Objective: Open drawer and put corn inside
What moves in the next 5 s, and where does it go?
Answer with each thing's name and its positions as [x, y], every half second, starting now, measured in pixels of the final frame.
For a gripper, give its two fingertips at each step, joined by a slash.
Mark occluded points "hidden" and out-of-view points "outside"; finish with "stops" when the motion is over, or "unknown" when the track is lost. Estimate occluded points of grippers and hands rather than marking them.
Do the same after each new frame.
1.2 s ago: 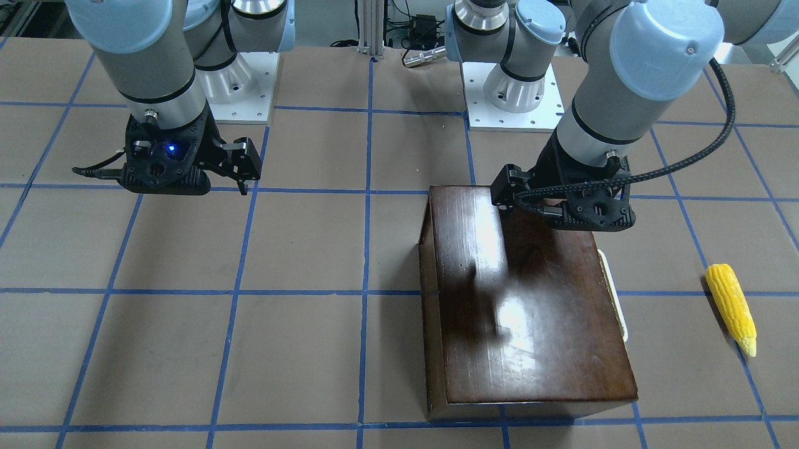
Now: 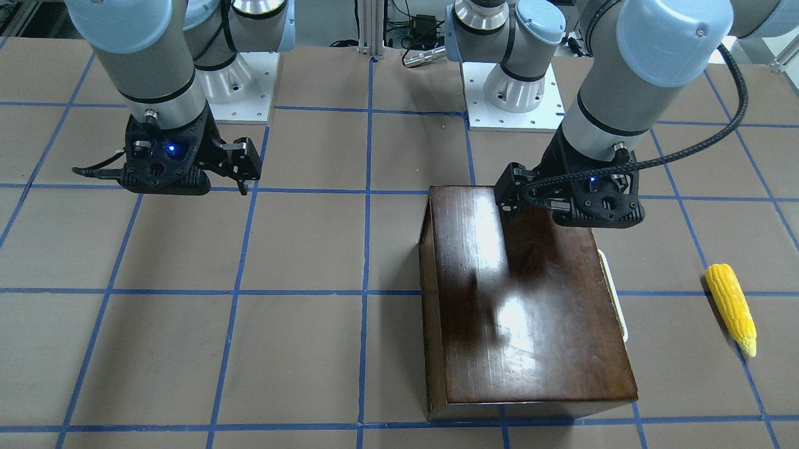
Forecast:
robot's left gripper: [567, 218]/[508, 217] [569, 220]/[510, 219] [572, 224]/[512, 223] [622, 229]/[563, 233] [705, 244]/[650, 246] [730, 269]/[682, 265] [694, 289]/[652, 284] [662, 297]/[624, 290] [643, 298]/[607, 290] [633, 297]/[599, 290] [633, 302]/[599, 295]

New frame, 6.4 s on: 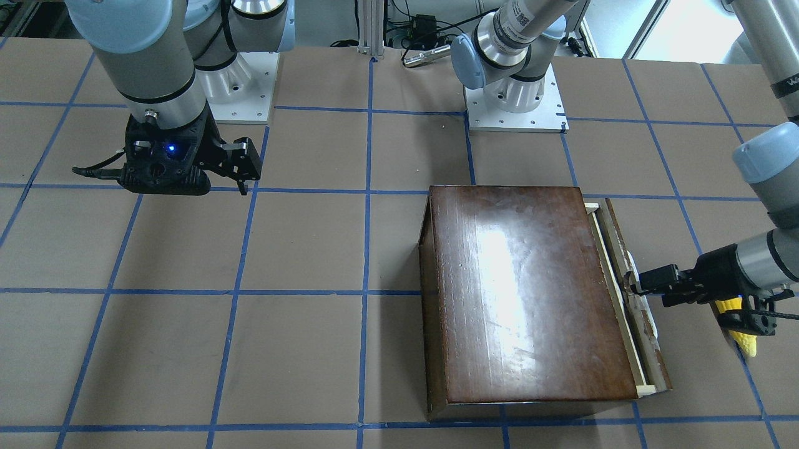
wooden drawer with white handle: [604, 297] [616, 297] [628, 297] [641, 297] [650, 297] stops
robot's left gripper: [659, 301]/[625, 294] [669, 299]/[636, 291] [681, 298]/[647, 289] [699, 302]/[663, 291] [714, 304]/[678, 293] [742, 294]/[703, 284] [789, 289]/[746, 283] [779, 293]/[738, 295] [757, 303]/[719, 307] [748, 305]/[711, 309] [747, 301]/[715, 305]

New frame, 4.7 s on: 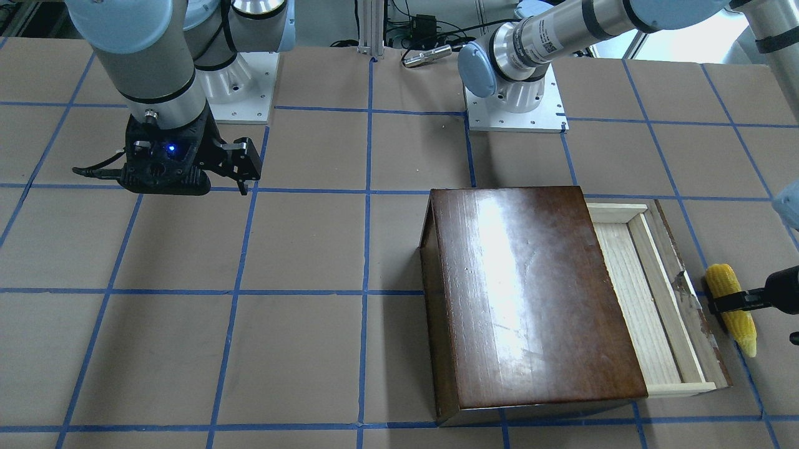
yellow corn cob: [732, 307] [735, 307] [759, 302] [773, 298] [738, 296] [704, 294] [673, 294] [660, 305] [646, 316] [638, 322] [635, 323]
robot's left gripper: [748, 304]/[711, 308] [742, 301]/[723, 303] [756, 300]/[739, 302] [793, 295]/[776, 295] [794, 278]/[778, 277] [738, 280]/[723, 279] [671, 285]/[658, 287] [651, 294]/[640, 295] [643, 311]/[633, 312] [663, 310]/[624, 314] [691, 300]/[642, 304]

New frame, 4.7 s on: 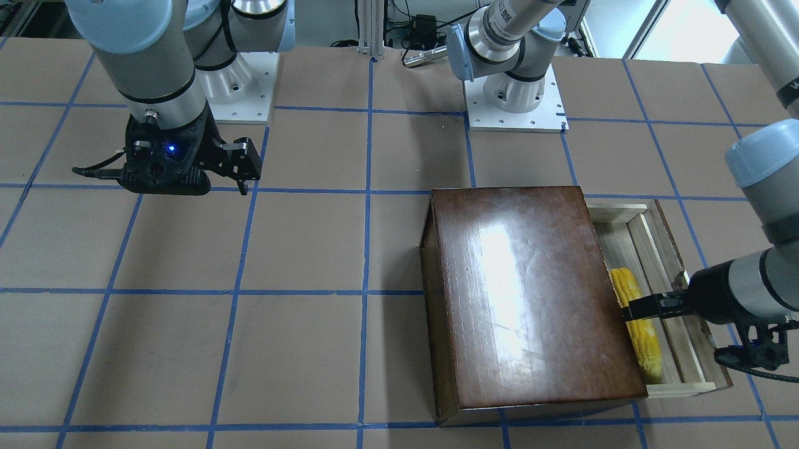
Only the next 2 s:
robot's left gripper: [675, 306]/[630, 311] [703, 294]/[650, 297] [651, 277]/[587, 272] [573, 245]/[511, 240] [563, 225]/[504, 221]

